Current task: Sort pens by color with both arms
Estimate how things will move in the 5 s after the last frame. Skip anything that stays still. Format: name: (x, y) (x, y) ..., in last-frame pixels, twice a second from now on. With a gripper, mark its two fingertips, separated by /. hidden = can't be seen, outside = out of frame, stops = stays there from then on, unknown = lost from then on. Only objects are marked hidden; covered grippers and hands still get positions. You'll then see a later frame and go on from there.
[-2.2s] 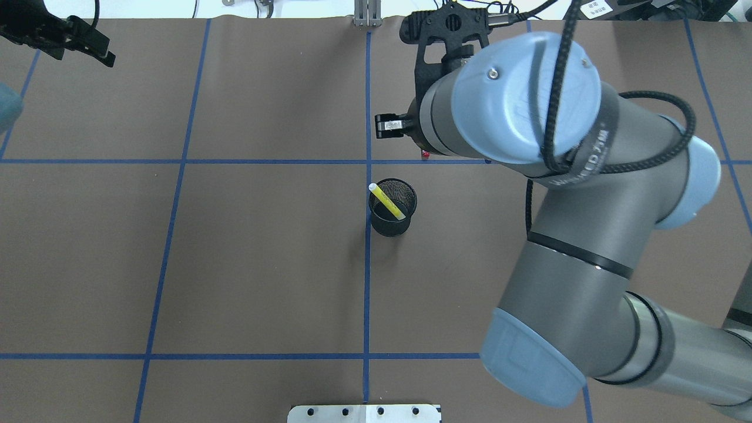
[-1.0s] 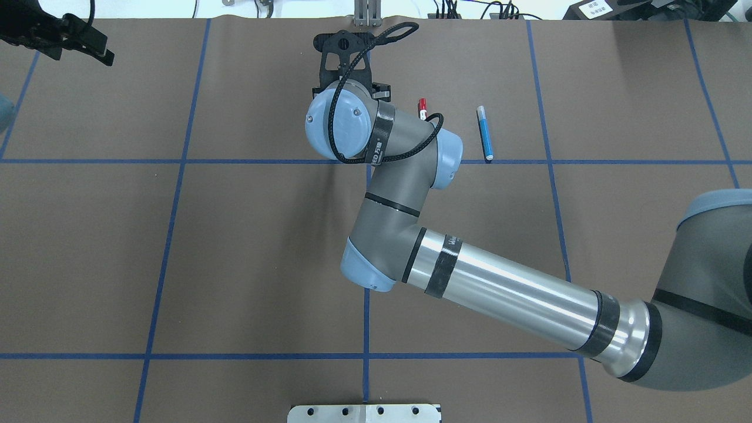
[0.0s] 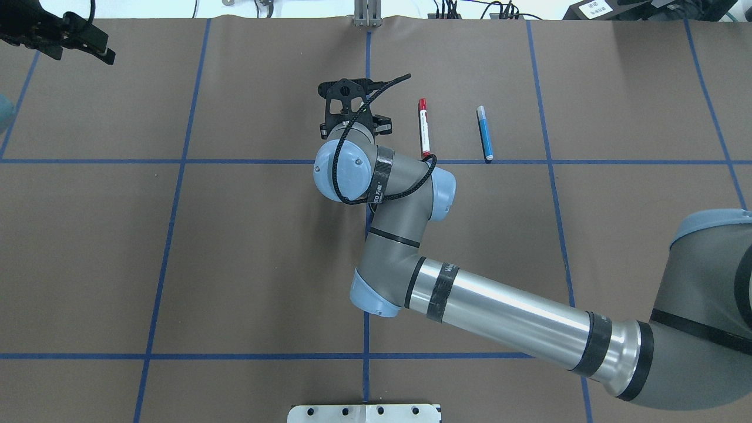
robot's left gripper: (63, 54)/(111, 59) (65, 56)/(114, 60) (97, 80)/(145, 80) (186, 121)/(232, 113) (280, 160)/(327, 143) (328, 185)/(372, 166) (352, 187)/(391, 169) (359, 191)/(392, 176) (365, 195)/(391, 184) (365, 195)/(390, 185) (370, 193)/(385, 186)
robot's right gripper: (356, 118)/(364, 117) (350, 119)/(369, 117) (337, 107)/(379, 103) (419, 93)/(466, 92) (531, 94)/(577, 95) (598, 113)/(643, 112) (621, 122)/(667, 119) (626, 124)/(671, 121) stops

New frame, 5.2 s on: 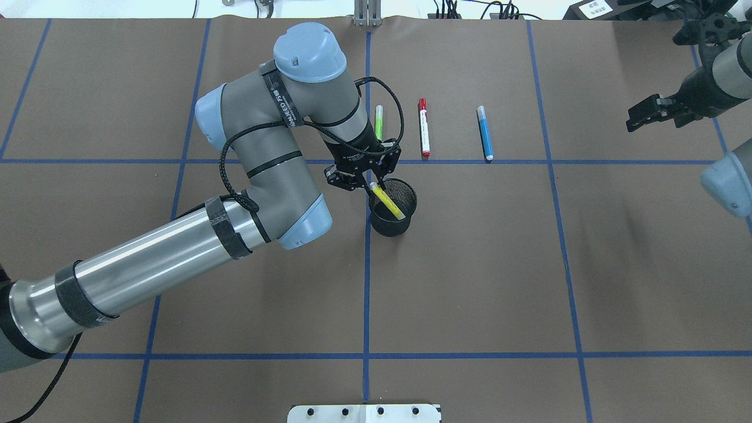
yellow marker: (387, 200) (384, 196) (382, 179) (357, 125) (332, 70) hidden (305, 85) (309, 101) (311, 113) hidden hidden
robot's left gripper: (373, 191)/(381, 187) (375, 185)/(383, 181) (365, 167)/(374, 162) (339, 114)/(348, 109) (313, 54)/(323, 51) (299, 52)/(308, 51) (292, 80)/(300, 79) (299, 91)/(307, 90) (302, 101)/(315, 100) (296, 96)/(339, 96) (261, 61)/(307, 68)
robot's right gripper: (631, 128)/(675, 124) (631, 128)/(676, 123) (632, 124)/(677, 119) (632, 117)/(677, 113) (632, 115)/(678, 110) (633, 114)/(679, 109) (633, 113)/(679, 108) (634, 113)/(680, 108) (633, 113)/(680, 108) (631, 111)/(678, 106) (636, 105)/(683, 101)

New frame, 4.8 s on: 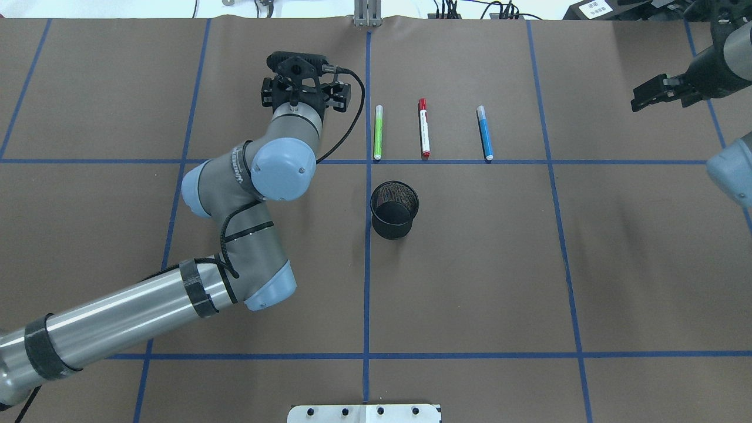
robot's left gripper: (287, 74)/(332, 78) (176, 45)/(223, 59) (10, 55)/(58, 67) outside outside outside outside outside stops
robot's right gripper: (635, 107)/(681, 102) (639, 100)/(687, 96) (673, 88)/(721, 86) (735, 111)/outside outside stops

